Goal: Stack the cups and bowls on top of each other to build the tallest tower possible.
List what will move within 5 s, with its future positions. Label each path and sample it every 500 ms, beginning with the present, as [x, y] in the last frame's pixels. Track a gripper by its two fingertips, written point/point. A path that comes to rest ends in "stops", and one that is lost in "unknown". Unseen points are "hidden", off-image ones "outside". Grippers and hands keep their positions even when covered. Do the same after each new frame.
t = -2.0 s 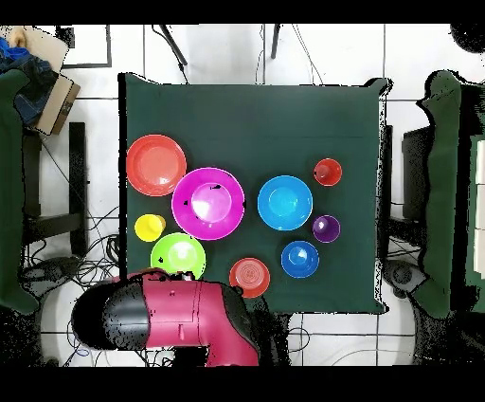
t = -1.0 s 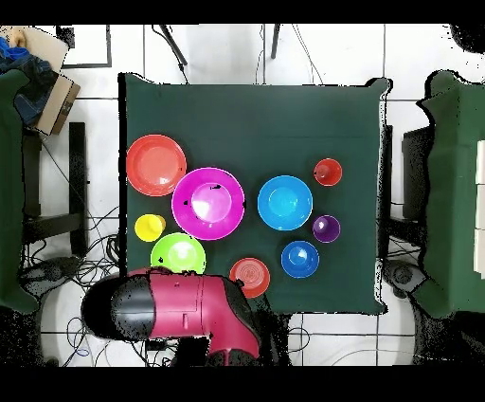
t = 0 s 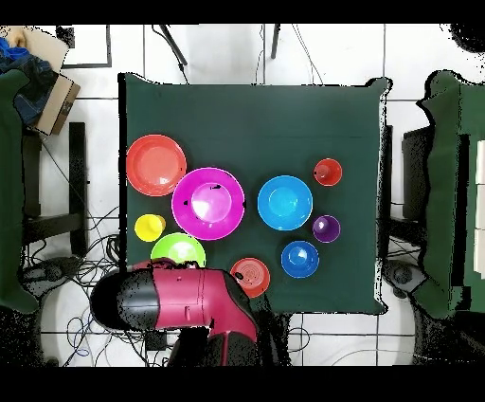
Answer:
gripper: [176, 265]/[193, 264] [178, 265]/[195, 264] [181, 264]/[197, 262] [183, 264]/[199, 263] [184, 266]/[200, 264] [189, 259]/[205, 258] [196, 252]/[211, 252] [195, 257]/[210, 256] [195, 265]/[209, 265] [193, 276]/[208, 277] [191, 283]/[205, 285]

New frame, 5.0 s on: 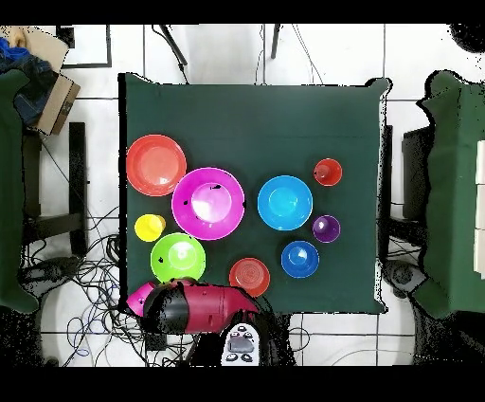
gripper: [191, 282]/[206, 284] [191, 283]/[205, 286] [191, 286]/[206, 288] [190, 290]/[204, 292] [191, 290]/[205, 293] [191, 290]/[205, 293] [191, 290]/[205, 292] [191, 290]/[205, 292] [195, 291]/[209, 294] [201, 291]/[214, 294] [206, 287]/[219, 290]

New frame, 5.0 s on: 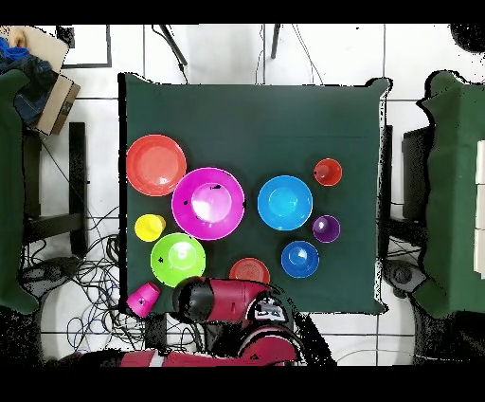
gripper: [206, 287]/[219, 290] [206, 284]/[219, 287] [208, 281]/[222, 284] [207, 278]/[220, 280] [205, 277]/[218, 279] [206, 274]/[219, 277] [206, 274]/[219, 277] [206, 273]/[219, 275] [204, 268]/[218, 270] stops

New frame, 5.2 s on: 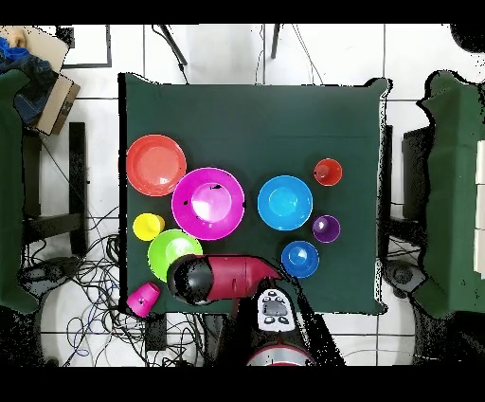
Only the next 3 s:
gray cup: [200, 290] [199, 288] [197, 284] [196, 278] [196, 275] [196, 272] [196, 267]
gripper: [204, 270]/[218, 272] [203, 271]/[218, 274] [202, 267]/[217, 269] [202, 263]/[216, 265] [201, 262]/[216, 264] stops

